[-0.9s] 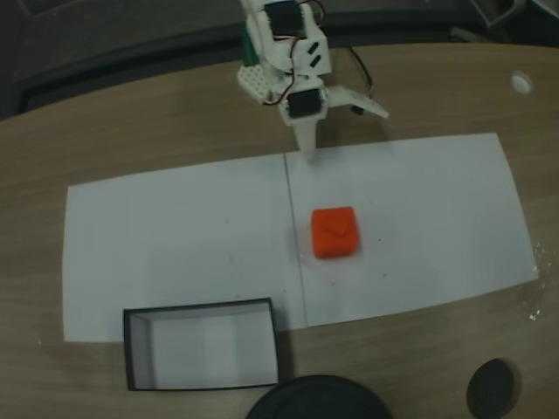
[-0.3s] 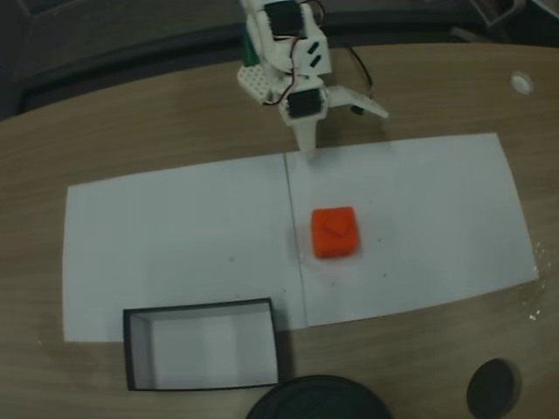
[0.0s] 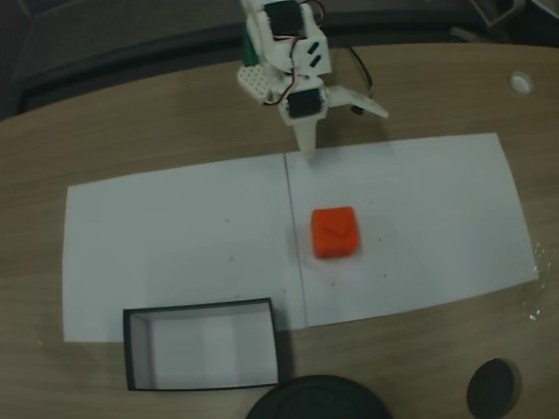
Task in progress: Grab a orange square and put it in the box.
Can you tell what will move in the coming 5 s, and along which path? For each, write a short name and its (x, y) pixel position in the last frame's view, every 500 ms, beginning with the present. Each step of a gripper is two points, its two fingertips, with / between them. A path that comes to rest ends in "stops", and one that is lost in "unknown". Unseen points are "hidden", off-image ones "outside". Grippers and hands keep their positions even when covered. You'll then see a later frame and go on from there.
orange cube: (335, 232) (335, 232) (335, 232) (335, 232) (335, 232) (335, 232) (328, 235) (295, 253) (255, 288) (214, 323) (203, 340)
gripper: (314, 170)/(314, 170) (314, 170)/(314, 170) (314, 170)/(314, 170) (338, 163)/(336, 165) (382, 161)/(366, 149) (343, 220)/(335, 184) (342, 247)/(336, 227) (301, 267)/(298, 248) (226, 319)/(231, 302) (204, 358)/(210, 337) (193, 355)/(213, 318)

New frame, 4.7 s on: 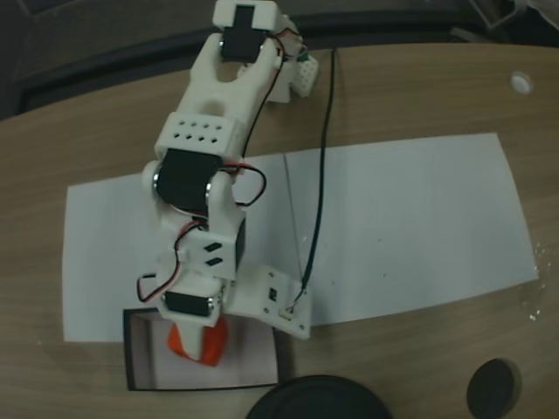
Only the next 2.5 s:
orange cube: (198, 337) (206, 342) (214, 346) stops
gripper: (197, 357)/(205, 336) (189, 344)/(211, 305) (240, 141)/(245, 142) (305, 26)/(306, 31) (295, 11)/(295, 18) (300, 30)/(300, 31)

